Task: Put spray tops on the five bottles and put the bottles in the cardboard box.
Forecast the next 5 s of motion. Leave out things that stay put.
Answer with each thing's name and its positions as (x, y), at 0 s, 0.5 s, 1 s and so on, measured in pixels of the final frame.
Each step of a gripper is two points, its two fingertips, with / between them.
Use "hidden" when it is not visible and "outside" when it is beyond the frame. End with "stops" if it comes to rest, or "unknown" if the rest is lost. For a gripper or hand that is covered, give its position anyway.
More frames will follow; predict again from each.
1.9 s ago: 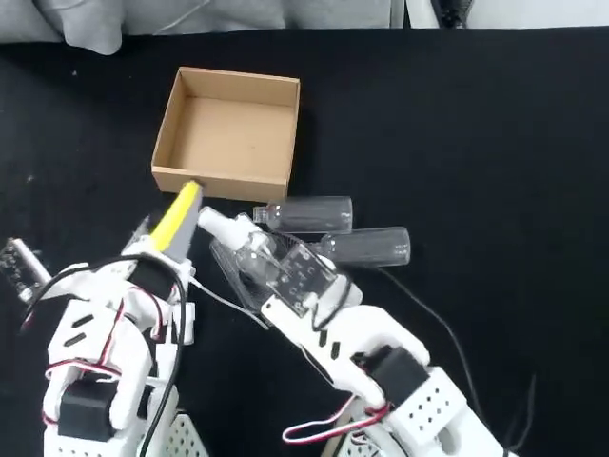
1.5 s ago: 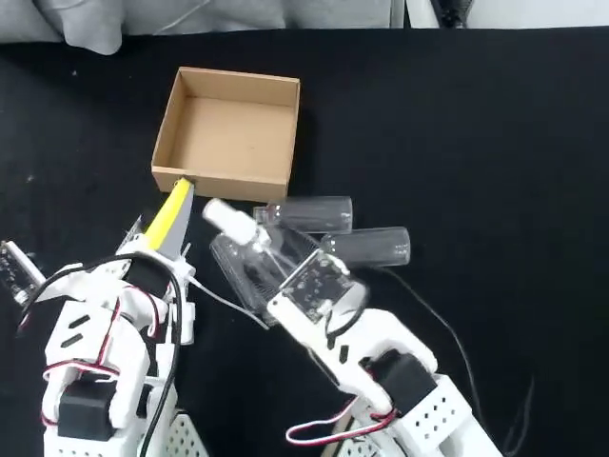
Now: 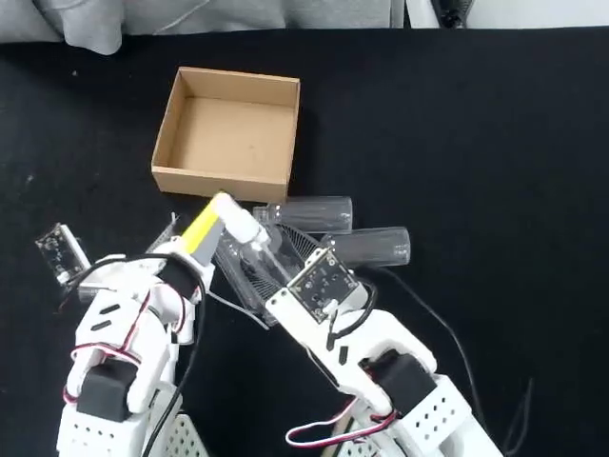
clear bottle with white spray top: (266, 252) (273, 255) (277, 261) (279, 264) (277, 262) (276, 261) (276, 260) stops
left gripper: (178, 216)/(223, 195) (198, 230)/(242, 226) (202, 231)/(252, 224) (200, 230)/(254, 220) (190, 229)/(244, 221) (170, 222)/(227, 214) (163, 211)/(222, 201) (167, 203)/(223, 190) (162, 202)/(215, 191) (157, 197)/(211, 176) (139, 181)/(191, 149)

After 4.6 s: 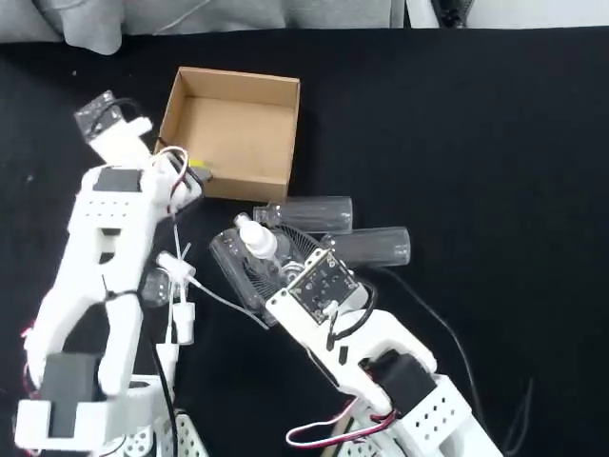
clear bottle with white spray top: (273, 257) (273, 256) (292, 245) (310, 234) (340, 223) (352, 218) stops
cardboard box: (229, 135) (229, 135) (228, 139) (226, 143) (244, 168) (277, 190) (266, 192) (265, 192) (263, 192) (261, 193) (257, 193)
clear plastic bottle: (304, 214) (304, 214) (304, 215) (304, 215) (310, 252) (329, 283) stops
clear plastic bottle: (362, 248) (362, 248) (362, 248) (362, 248) (367, 263) (376, 272) stops
clear plastic bottle: (245, 276) (245, 276) (245, 276) (245, 276) (231, 286) (226, 288) (226, 290) (226, 290) (226, 290) (226, 294) (227, 300)
white spray top: (266, 252) (266, 252) (266, 252) (266, 252) (262, 277) (265, 292) (264, 294) stops
white spray top: (198, 285) (198, 285) (198, 285) (198, 285) (195, 291) (193, 294) stops
white spray top: (182, 293) (182, 293) (182, 293) (182, 293) (193, 295) (204, 298) (200, 297) (189, 296) (189, 296) (191, 304) (194, 318)
left gripper: (155, 195)/(210, 172) (135, 178)/(187, 144) (154, 194)/(198, 160) (173, 210)/(209, 177) (179, 227)/(209, 197) (199, 239)/(228, 215) (188, 249)/(264, 189) (145, 237)/(212, 191) (150, 228)/(202, 191) (157, 234)/(208, 204) (165, 248)/(224, 224)
right gripper: (242, 260)/(276, 226) (242, 260)/(276, 226) (262, 247)/(298, 216) (283, 234)/(321, 207) (313, 215)/(355, 197) (324, 208)/(369, 193) stops

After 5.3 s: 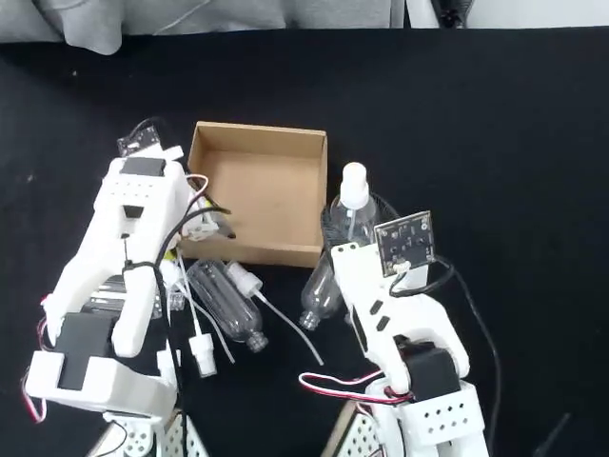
clear bottle with white spray top: (352, 218) (348, 219) (312, 234) (286, 248) (281, 251) (281, 251) (285, 256) (286, 258) (285, 258) (282, 255) (284, 251)
left gripper: (169, 257)/(234, 236) (167, 246)/(237, 219) (168, 235)/(235, 204) (171, 229)/(237, 196) (193, 238)/(259, 211) (198, 244)/(264, 220) (205, 246)/(269, 221) (207, 247)/(273, 222) (167, 236)/(233, 211) (118, 244)/(175, 216) (106, 261)/(154, 232)
right gripper: (324, 208)/(369, 193) (319, 209)/(364, 194) (281, 228)/(322, 206) (256, 248)/(292, 219) (250, 253)/(285, 223) stops

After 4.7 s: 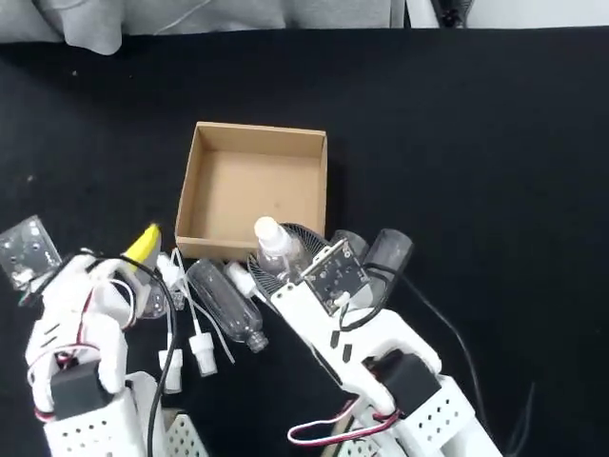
clear bottle with white spray top: (282, 254) (285, 249) (285, 234) (269, 195) (235, 157) (219, 146) (217, 136) (218, 132) (222, 135) stops
left gripper: (103, 255)/(156, 225) (108, 265)/(152, 237) (111, 267)/(151, 243) (116, 264)/(144, 246) (122, 261)/(136, 249) (122, 261)/(136, 249) (122, 261)/(136, 249) (122, 261)/(137, 250) stops
right gripper: (249, 253)/(284, 224) (253, 249)/(288, 221) (252, 232)/(290, 203) (236, 194)/(278, 164) (206, 162)/(249, 136) (193, 149)/(234, 128) (193, 137)/(234, 122) (193, 128)/(236, 120) (195, 128)/(238, 121) (197, 128)/(240, 122) (200, 131)/(242, 125)

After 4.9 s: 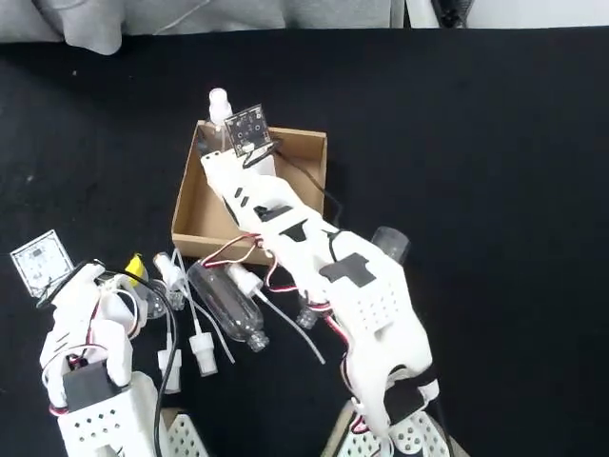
right gripper: (199, 129)/(242, 124) (203, 137)/(245, 129) (203, 143)/(256, 126) (205, 149)/(270, 127) (209, 166)/(278, 139) (227, 186)/(294, 154) (248, 217)/(310, 176) (279, 258)/(333, 216) (336, 274)/(380, 235) (357, 286)/(385, 237) (367, 298)/(379, 235)

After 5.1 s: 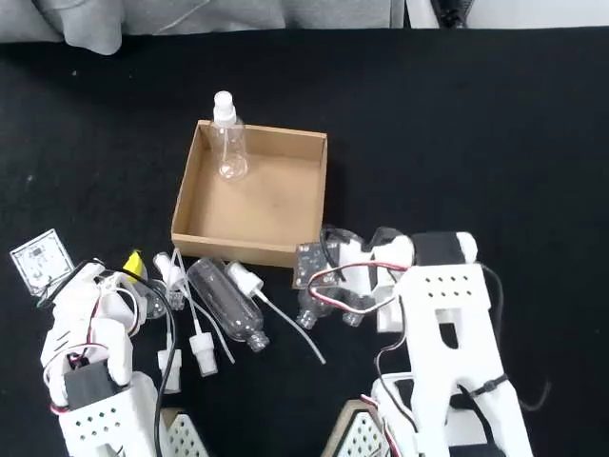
clear plastic bottle: (375, 274) (375, 273) (378, 272) (387, 272) (388, 269) (386, 267) (384, 267) (388, 270) (397, 284) (396, 288) (392, 289)
right gripper: (369, 300)/(378, 235) (367, 300)/(375, 242) (372, 296)/(377, 245) (384, 297)/(378, 251) (389, 296)/(376, 249) (385, 296)/(375, 246) (379, 300)/(375, 247) (383, 303)/(376, 256) (392, 306)/(383, 266) (396, 310)/(383, 270) (392, 310)/(379, 270)

